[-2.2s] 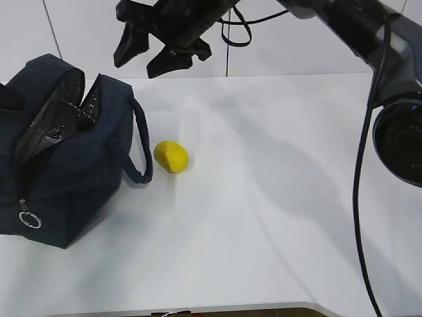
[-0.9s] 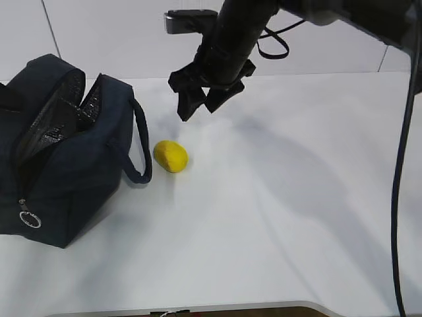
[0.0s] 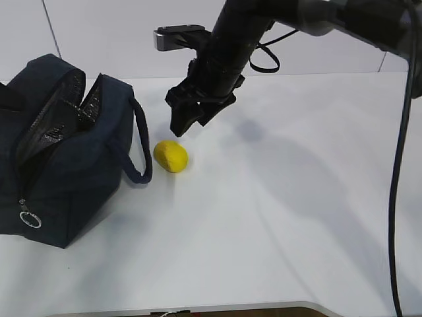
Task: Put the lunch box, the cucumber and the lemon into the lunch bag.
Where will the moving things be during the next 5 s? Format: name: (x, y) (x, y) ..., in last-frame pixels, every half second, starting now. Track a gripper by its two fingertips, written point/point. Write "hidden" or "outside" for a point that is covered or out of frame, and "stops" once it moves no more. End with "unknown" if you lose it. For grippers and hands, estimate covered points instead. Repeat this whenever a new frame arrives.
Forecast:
robot's right gripper: (178, 132)/(199, 122) (186, 138)/(209, 129) (200, 147)/(223, 137) (190, 139)/(212, 128) (181, 151)/(202, 140) (164, 141)/(185, 131) (164, 151)/(184, 134) (162, 161)/(183, 145) (162, 159)/(183, 142) (165, 156)/(180, 145) (165, 152)/(179, 140)

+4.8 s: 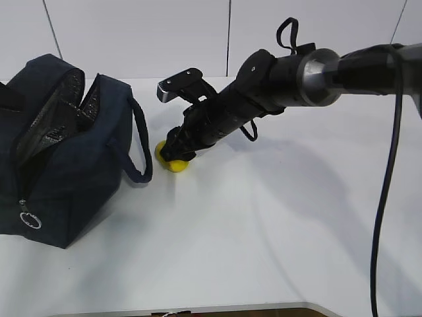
yellow lemon: (172, 156) (180, 157) (190, 161) (200, 164) (196, 155) (179, 134) (131, 87) (71, 76) (73, 101) (60, 122) (47, 142)
robot's right gripper: (166, 156)/(180, 145) (168, 127)/(181, 114) (182, 140)/(199, 124) (189, 164)/(206, 146) (193, 172)/(207, 156) (179, 138)/(191, 126) (124, 89)/(141, 85) (59, 79)/(80, 74) (63, 105)/(84, 96) (65, 113)/(90, 99) (63, 113)/(88, 94)

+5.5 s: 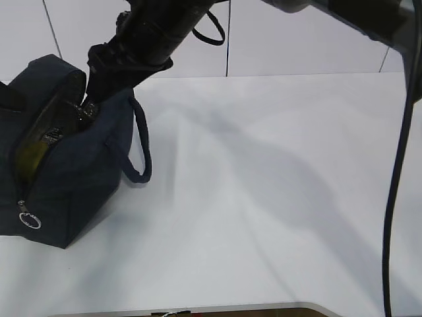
yellow lemon: (34, 162) (34, 162) (34, 162) (34, 162) (35, 161) (54, 153) (85, 139) (115, 129) (137, 132) (159, 135) (179, 143)
navy lunch bag: (65, 152) (65, 152) (65, 152) (65, 152) (65, 152) (79, 142) (102, 125) (126, 112) (150, 115) (174, 119) (193, 125)
pale green lunch box: hidden hidden hidden hidden (78, 156) hidden hidden hidden hidden (187, 131) (204, 134)
robot's left gripper: (22, 106)/(22, 106) (22, 106)/(22, 106) (22, 106)/(22, 106) (22, 106)/(22, 106) (22, 106)/(22, 106) (26, 106)/(26, 106) (75, 84)/(75, 84) (95, 76)/(95, 76) (102, 69)/(102, 69) (145, 68)/(145, 68) (182, 83)/(182, 83)
robot's right gripper: (97, 97)/(127, 84) (114, 90)/(152, 92) (99, 98)/(132, 106) (105, 120)/(135, 126) (118, 125)/(126, 126) (132, 102)/(133, 102) (147, 70)/(148, 70) (159, 52)/(160, 52) (182, 70)/(182, 70) (227, 89)/(227, 89) (257, 92)/(258, 92)

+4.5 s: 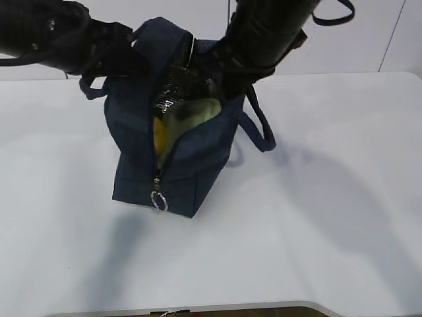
yellow lemon: (160, 135) (180, 143) (196, 150) (199, 151) hidden hidden hidden hidden hidden hidden hidden
navy lunch bag: (175, 119) (193, 126) (207, 134) (207, 140) (205, 140) (204, 138) (205, 141) stops
pale green lunch box: (187, 131) (204, 135) (217, 139) (214, 143) (211, 142) (209, 138) hidden hidden hidden hidden hidden
robot's left gripper: (147, 68)/(147, 68) (183, 84)/(183, 84) (184, 95)/(184, 95) (186, 103)/(186, 103) (184, 99)/(184, 99) (183, 98)/(183, 98) (179, 99)/(187, 97) (176, 102)/(193, 99) (160, 102)/(184, 98) (155, 79)/(178, 80) (152, 98)/(173, 106)
robot's right gripper: (229, 90)/(229, 90) (257, 93)/(258, 93) (253, 98)/(254, 98) (244, 103)/(244, 103) (239, 98)/(239, 97) (236, 93)/(238, 93) (223, 93)/(244, 85) (213, 75)/(235, 67) (214, 61)/(237, 52) (211, 77)/(232, 66) (224, 112)/(244, 98)

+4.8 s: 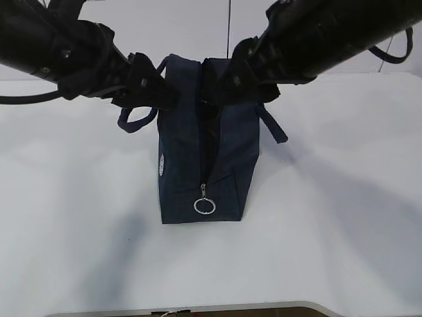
robot's left gripper: (152, 92)/(175, 98) (137, 101)/(157, 109) (130, 124)/(150, 128) (135, 114)/(157, 114) (147, 130)/(168, 127) (159, 129)/(178, 123) (164, 130)/(183, 122) (157, 134)/(176, 130) (162, 131)/(179, 126) (176, 134)/(190, 131) (181, 132)/(183, 132)
robot's right gripper: (216, 99)/(237, 86) (228, 133)/(248, 118) (225, 159)/(244, 144) (215, 185)/(233, 169) (218, 203)/(236, 186) (220, 200)/(238, 183) (220, 199)/(238, 183) (220, 199)/(238, 182) (221, 197)/(239, 180) stops

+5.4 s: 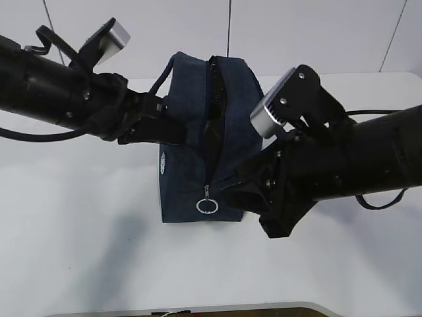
robot's right gripper: (224, 200)/(238, 177) (223, 220)/(233, 194) (215, 225)/(223, 199) (212, 237)/(221, 212) (200, 229)/(209, 206) (189, 236)/(198, 212) (186, 225)/(194, 202) (191, 218)/(196, 206) (195, 215)/(199, 207) stops

